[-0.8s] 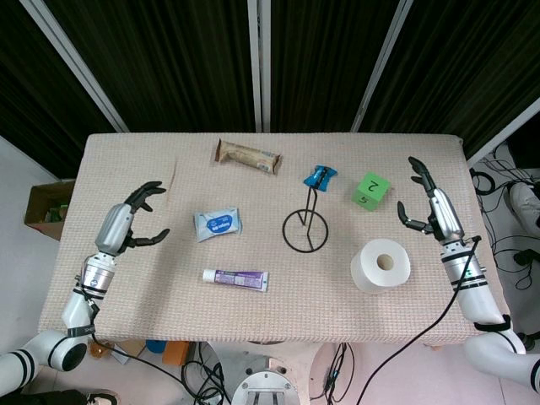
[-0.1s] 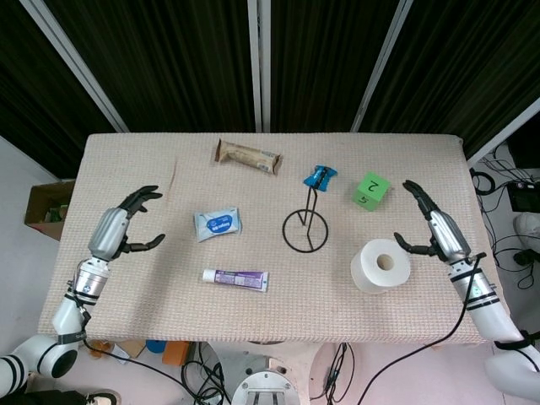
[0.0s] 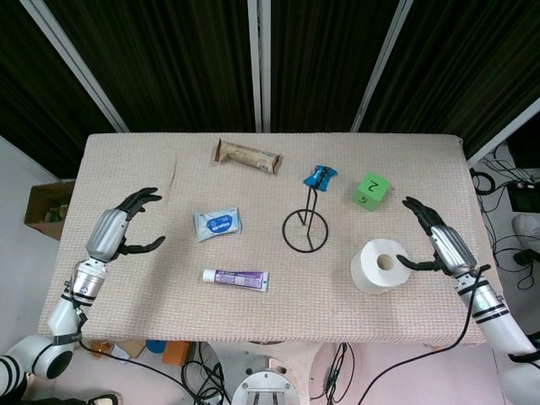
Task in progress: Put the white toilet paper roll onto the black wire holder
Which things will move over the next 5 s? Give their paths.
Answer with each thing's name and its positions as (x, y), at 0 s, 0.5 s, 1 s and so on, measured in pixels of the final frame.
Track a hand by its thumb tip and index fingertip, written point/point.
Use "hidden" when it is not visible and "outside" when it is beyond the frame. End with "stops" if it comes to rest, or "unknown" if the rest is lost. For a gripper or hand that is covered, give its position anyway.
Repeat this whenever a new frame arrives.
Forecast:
white toilet paper roll: (381, 266) (381, 266) (381, 266) (378, 267) (378, 265) (388, 244) (385, 200) (345, 178) (324, 180) (326, 190) (322, 209)
left robot hand: (165, 237)/(162, 197) (159, 249)/(154, 205) (154, 258)/(148, 212) (152, 259)/(146, 212) (151, 259)/(144, 213) (149, 260)/(142, 214) (147, 261)/(140, 214) stops
right robot hand: (397, 256)/(402, 201) (398, 275)/(408, 220) (395, 288)/(407, 232) (383, 291)/(390, 236) (379, 290)/(385, 236) (388, 270)/(404, 217) (383, 233)/(412, 171) (343, 210)/(371, 147) (322, 208)/(347, 150) (323, 214)/(346, 161) (326, 224)/(343, 171)

